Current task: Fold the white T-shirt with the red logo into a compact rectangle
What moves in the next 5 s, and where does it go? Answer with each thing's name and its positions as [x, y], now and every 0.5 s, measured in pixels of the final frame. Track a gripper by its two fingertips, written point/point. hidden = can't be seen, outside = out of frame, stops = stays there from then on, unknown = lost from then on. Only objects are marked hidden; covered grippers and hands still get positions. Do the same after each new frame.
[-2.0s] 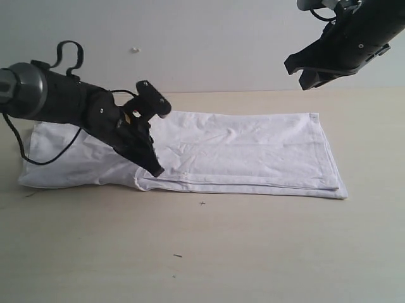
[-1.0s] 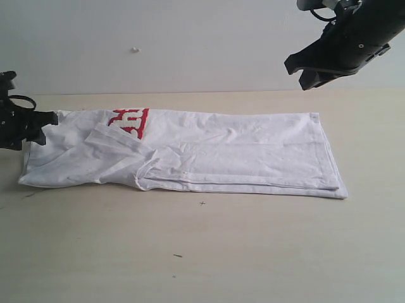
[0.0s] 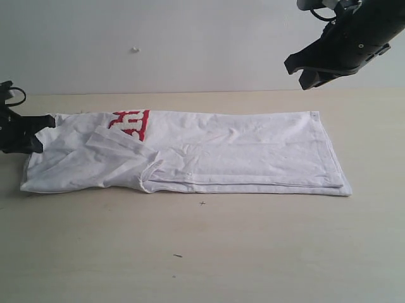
white T-shirt with red logo: [187, 153] [195, 149] [243, 152] [239, 162] [239, 162] [239, 161] [237, 161] [234, 161] [246, 155] [290, 150] [299, 148]
robot's left gripper: [39, 147]/[42, 147] [87, 83]/[90, 83] [229, 85]/[246, 88] [177, 65]/[200, 66] [145, 67]/[167, 69] [145, 67]/[167, 70] [145, 67]/[167, 70] [145, 77]/[167, 80] [146, 79]/[167, 83] [146, 77]/[167, 81] [150, 77]/[163, 81]
robot's right gripper: [299, 85]/[311, 83] [333, 82]/[345, 81] [321, 97]/[333, 98] [301, 131]/[330, 134] [274, 149]/[299, 154] [263, 150]/[287, 154] [259, 156]/[283, 158] [264, 149]/[268, 149] [277, 93]/[278, 93] [353, 96]/[355, 95] [292, 131]/[293, 131]

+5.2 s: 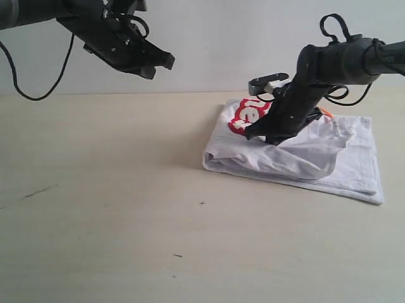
white T-shirt with red logo: [296, 148] [221, 169] [220, 169] [218, 169] [218, 169] [218, 169] [223, 166] [270, 156] [340, 164] [358, 169] [345, 171]
robot's left gripper: [151, 74]/[151, 74] [110, 77]/[110, 77] [154, 179]/[154, 179] [155, 157]/[155, 157] [155, 127]/[155, 127] [156, 124]/[156, 124] [156, 123]/[156, 123] [156, 118]/[157, 119] [157, 107]/[157, 108] stops
robot's right gripper: [267, 150]/[268, 150] [195, 166]/[195, 166] [218, 145]/[230, 143] [260, 141]/[283, 140] [259, 155]/[286, 157] [247, 152]/[273, 157] [260, 150]/[262, 150] [306, 79]/[309, 78] [403, 109]/outside outside [338, 142]/[341, 141]

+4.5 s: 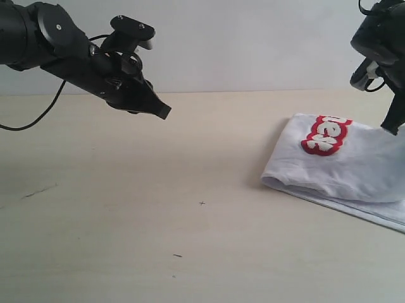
white T-shirt with red logo: [358, 169] [345, 171] [325, 174] [270, 178] [252, 179] [243, 179] [231, 182] [214, 194] [215, 191] stops
robot's left gripper: [157, 107]/[157, 108] [157, 107]/[157, 107] [157, 107]/[157, 107] [135, 99]/[135, 99] [195, 184]/[196, 184] [172, 205]/[173, 205] [146, 129]/[146, 129] [158, 167]/[159, 168] [156, 153]/[156, 153] [143, 102]/[144, 103] outside
robot's right gripper: outside [338, 142]/[341, 141] [257, 162]/[257, 162] [194, 155]/[203, 151] [281, 150]/[281, 150] [266, 157]/[266, 157] [214, 161]/[215, 161] [210, 160]/[210, 160] [232, 210]/[232, 210] [226, 149]/[226, 149] [270, 22]/[271, 22]

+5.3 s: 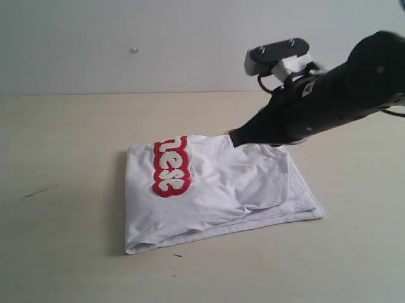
white T-shirt with red logo: [215, 191] [212, 191] [199, 194] [191, 196] stops
robot's right gripper: [252, 135]/[253, 135] [231, 193]/[231, 193] [207, 197]/[207, 197] [208, 104]/[208, 104] [310, 10]/[310, 10] outside outside outside stops

